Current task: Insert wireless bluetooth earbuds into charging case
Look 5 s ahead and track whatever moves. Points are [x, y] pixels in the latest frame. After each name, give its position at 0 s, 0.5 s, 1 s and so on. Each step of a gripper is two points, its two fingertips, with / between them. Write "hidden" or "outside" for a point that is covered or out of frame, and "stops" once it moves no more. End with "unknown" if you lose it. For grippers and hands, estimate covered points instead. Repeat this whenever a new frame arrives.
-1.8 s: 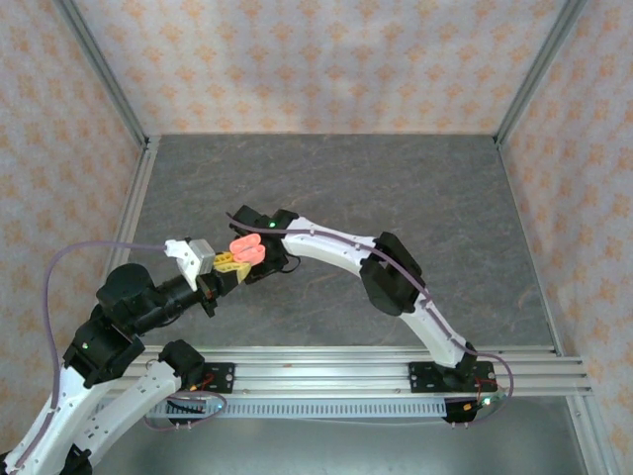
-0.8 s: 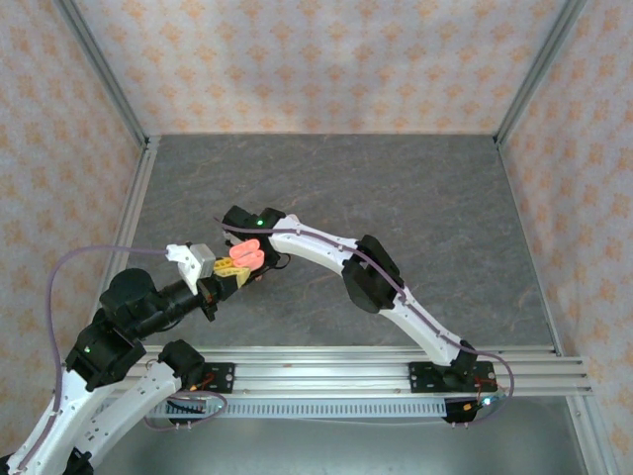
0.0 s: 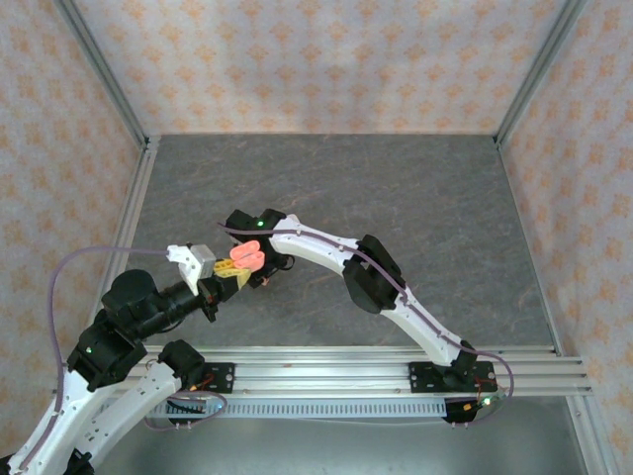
pink charging case: [247, 257] [247, 257] [247, 257] [247, 257] [247, 257] [245, 258] [252, 258] [266, 256] [271, 252] hidden hidden
robot's left gripper: [242, 266]/[243, 267] [242, 266]/[243, 268] [242, 266]/[243, 268] [242, 266]/[243, 268] [242, 266]/[243, 268] [239, 268]/[240, 269] [244, 267]/[245, 269] [264, 263]/[265, 264] [268, 259]/[269, 260] stops
robot's right gripper: [257, 285]/[269, 273] [258, 276]/[274, 269] [261, 281]/[274, 281] [257, 278]/[269, 278] [260, 280]/[268, 280] [271, 275]/[275, 274] [305, 235]/[307, 233] [324, 222]/[325, 219] [296, 243]/[297, 240] [278, 252]/[279, 249] [274, 258]/[275, 255]

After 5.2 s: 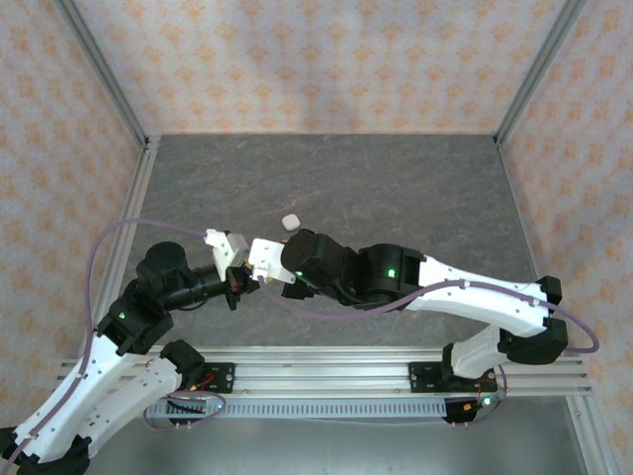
robot's right gripper: [275, 262]/[276, 256] [275, 265]/[276, 257] [272, 269]/[273, 258] [272, 268]/[274, 255] [275, 267]/[279, 252] [284, 266]/[290, 249] [283, 254]/[288, 244] [269, 263]/[271, 260] [275, 253]/[276, 251] stops

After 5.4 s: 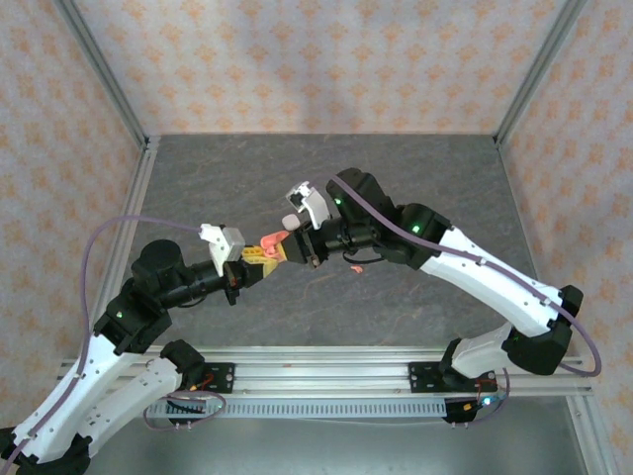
pink earbud: [357, 268] hidden hidden hidden [356, 259] [358, 247] [360, 249] hidden hidden hidden [326, 266]
robot's right gripper: [279, 250]/[282, 247] [335, 233]/[344, 232] [347, 276]/[354, 277] [359, 273]/[363, 275] [356, 260]/[360, 261] [358, 249]/[362, 250] [360, 244]/[372, 245] [353, 254]/[366, 252] [356, 253]/[360, 252] [334, 260]/[337, 260] [327, 274]/[330, 275]

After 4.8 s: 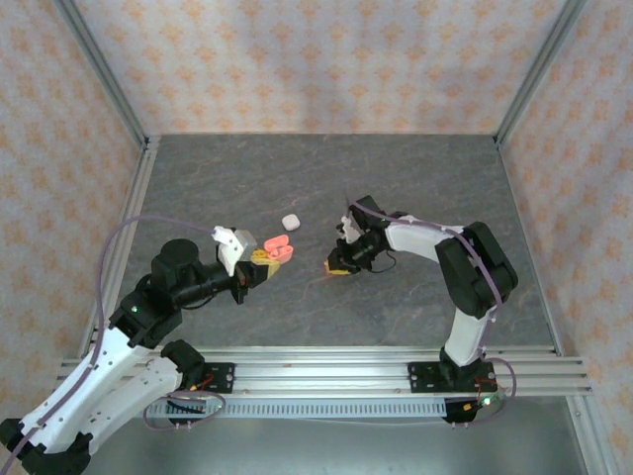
pink earbud: [327, 265] [326, 270] [326, 272] [327, 271] [328, 272] [328, 272] [329, 272] [329, 273] hidden hidden [312, 218]
robot's right gripper: [328, 271]/[331, 272] [328, 281]/[332, 282] [337, 270]/[345, 272] [330, 264]/[340, 262] [326, 270]/[335, 266] [321, 276]/[330, 272] [321, 274]/[330, 270] [324, 273]/[329, 270] [332, 246]/[338, 243] [343, 208]/[350, 205] [310, 221]/[316, 215]

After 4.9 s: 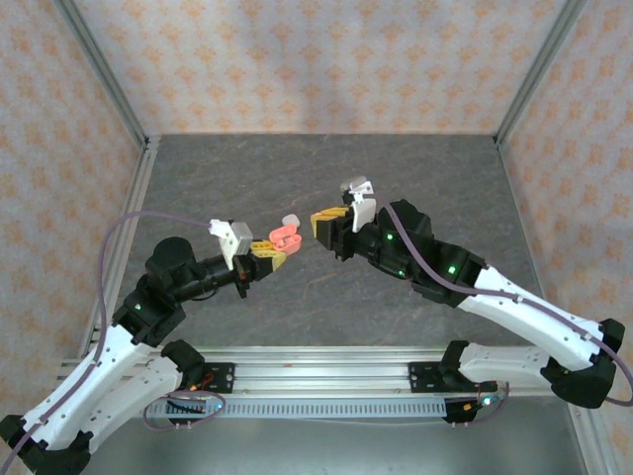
pink earbud: [315, 217] [300, 224] [294, 231] [291, 234] [289, 236] [288, 240] [289, 241] [292, 241] stops
robot's right gripper: [314, 221]/[320, 215] [300, 226]/[306, 219] [293, 232]/[299, 225] [291, 234]/[297, 227] [290, 238]/[296, 231] [285, 244]/[292, 234] [285, 238]/[298, 224] [298, 213]/[314, 203] [281, 224]/[291, 223] [278, 231]/[285, 231] [289, 229]/[293, 227]

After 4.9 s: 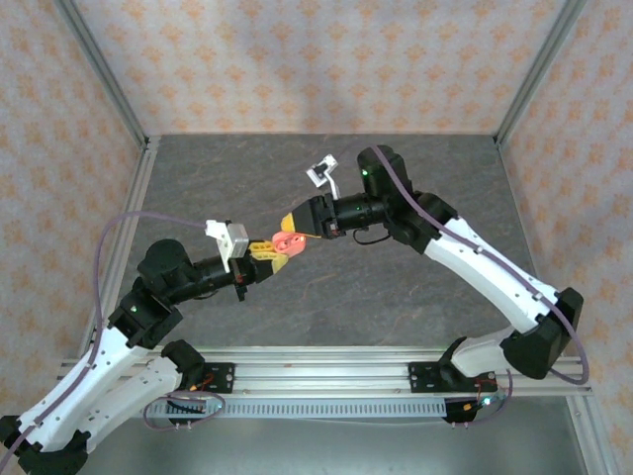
pink charging case: [289, 243] [290, 243] [291, 243] [292, 279] [339, 246] [382, 219] [400, 216] stops
robot's left gripper: [282, 249]/[283, 251] [282, 249]/[283, 250] [285, 248]/[286, 250] [289, 281]/[290, 281] [310, 262]/[312, 263] [387, 215]/[389, 215] [400, 215]/[406, 215] [381, 213]/[400, 215] [297, 168]/[331, 178] [196, 208]/[235, 211] [179, 239]/[215, 235]
robot's right gripper: [285, 231]/[289, 230] [296, 229]/[300, 225] [330, 221]/[348, 218] [351, 256]/[370, 257] [373, 255]/[392, 258] [407, 237]/[425, 245] [411, 235]/[431, 242] [431, 218]/[464, 228] [445, 222]/[482, 234] [446, 217]/[482, 227] [436, 225]/[471, 233]

